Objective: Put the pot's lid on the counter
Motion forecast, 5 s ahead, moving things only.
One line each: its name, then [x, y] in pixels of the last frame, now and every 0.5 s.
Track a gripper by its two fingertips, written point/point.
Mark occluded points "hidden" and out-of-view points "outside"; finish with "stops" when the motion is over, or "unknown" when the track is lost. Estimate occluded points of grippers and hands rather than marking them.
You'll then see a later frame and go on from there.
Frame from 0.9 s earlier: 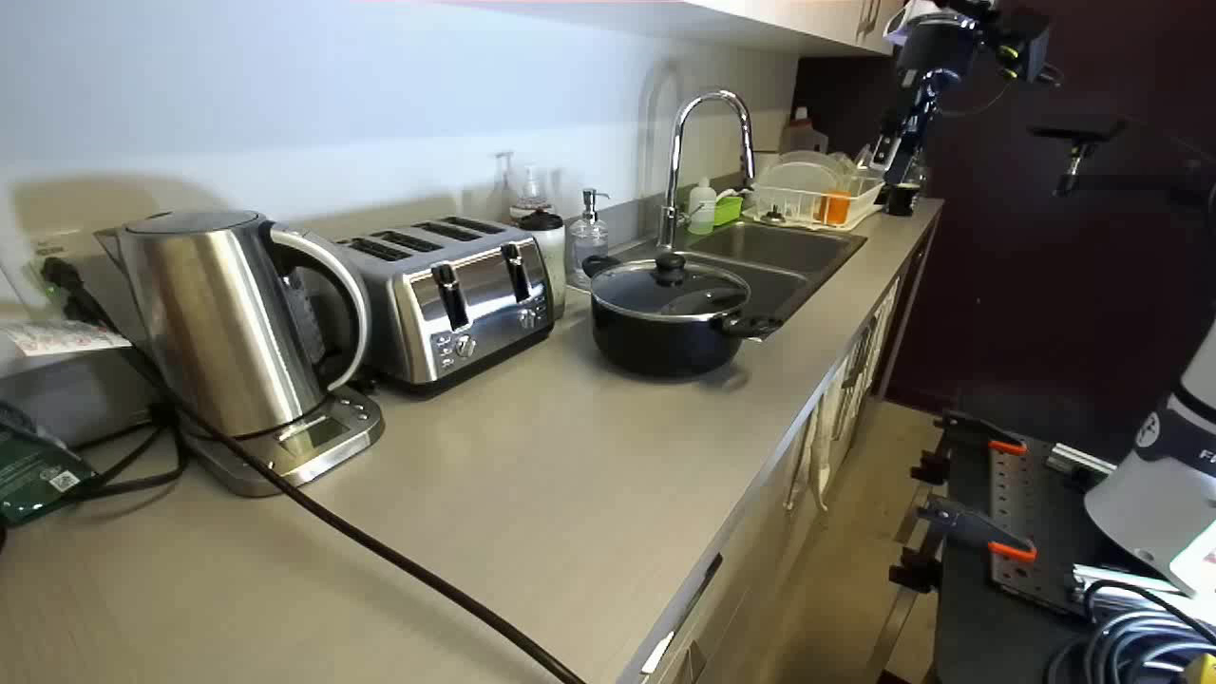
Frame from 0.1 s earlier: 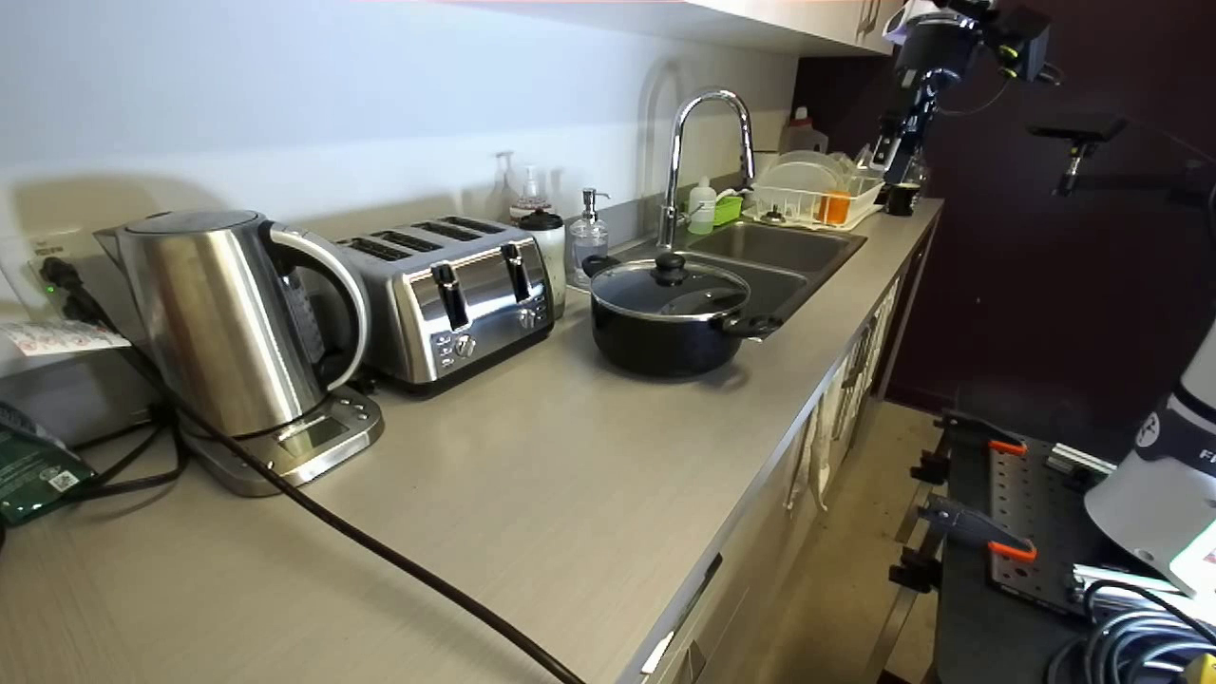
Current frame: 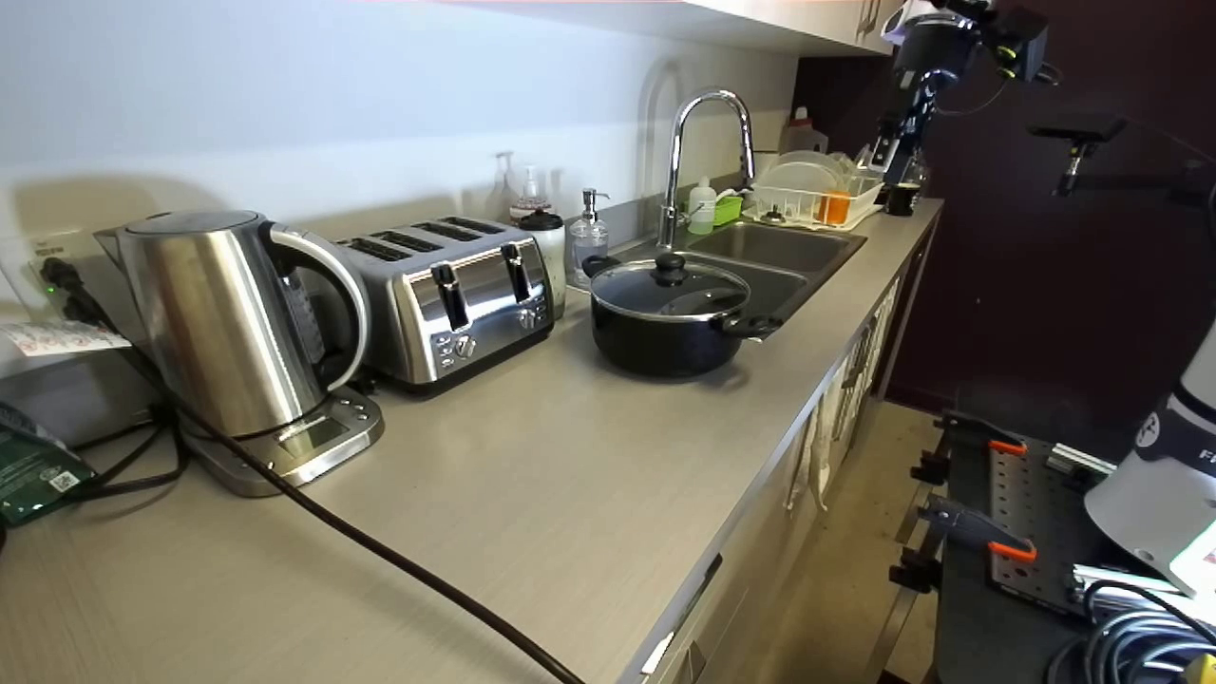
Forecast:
gripper: [889, 184]/[874, 174] [845, 189]/[826, 190] [798, 224]/[774, 238] [756, 235]/[730, 252] [721, 245]/[695, 263] [701, 250]/[674, 268] [683, 261]/[668, 272] [682, 262]/[668, 272] [681, 258]/[669, 268] [687, 254]/[677, 266] [668, 263]/[662, 278]

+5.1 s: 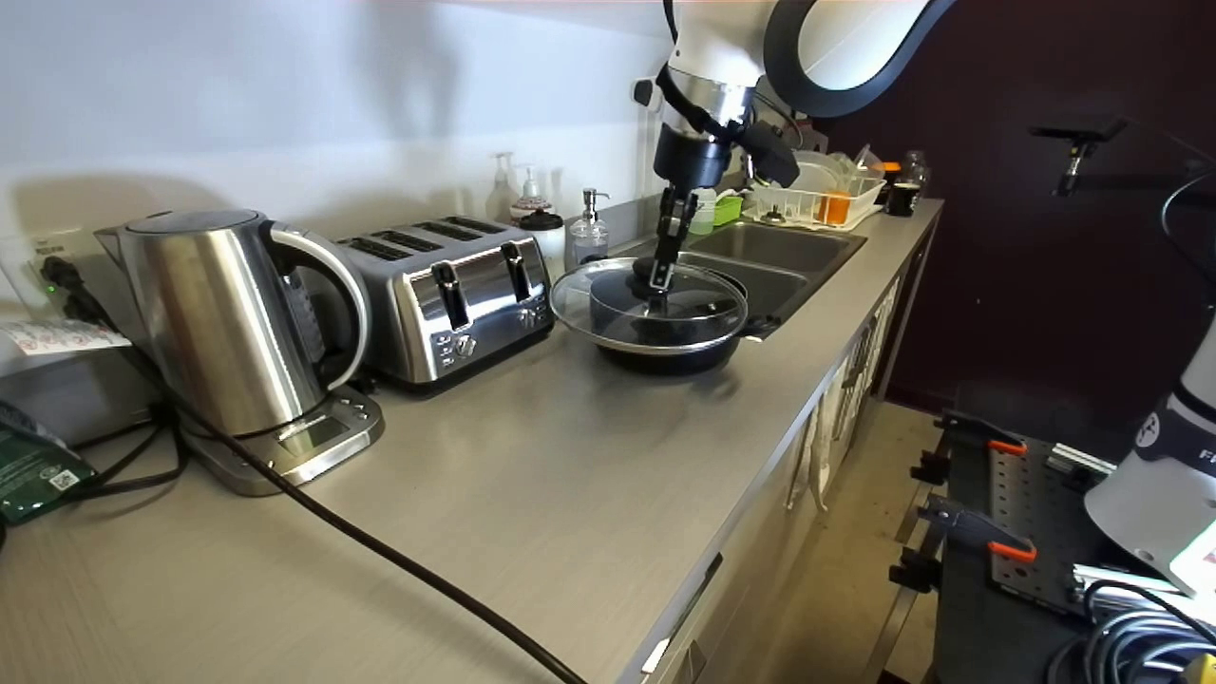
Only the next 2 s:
glass pot lid with black knob: [648, 304] [630, 353] [622, 402] [617, 430] [610, 441]
gripper: [659, 268]/[656, 285] [636, 304]/[640, 329] [623, 358]/[631, 388] [618, 389]/[625, 417] [616, 398]/[622, 424]

